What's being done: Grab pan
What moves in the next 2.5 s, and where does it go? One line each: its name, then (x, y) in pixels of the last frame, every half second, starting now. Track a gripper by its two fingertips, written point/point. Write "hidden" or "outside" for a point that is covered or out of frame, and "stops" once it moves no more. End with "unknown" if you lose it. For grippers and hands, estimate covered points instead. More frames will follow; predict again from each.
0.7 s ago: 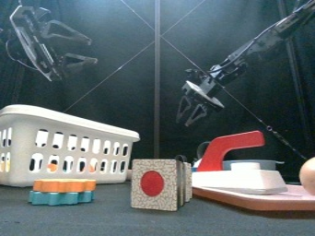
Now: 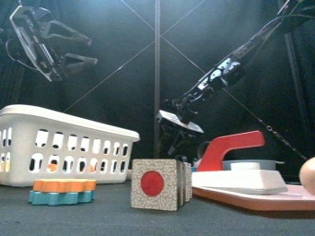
right gripper: (158, 152)/(170, 155) (158, 165)/(170, 168) (155, 171)/(167, 175) (154, 175)/(165, 178) (155, 174)/(162, 176) (155, 173)/(160, 174)

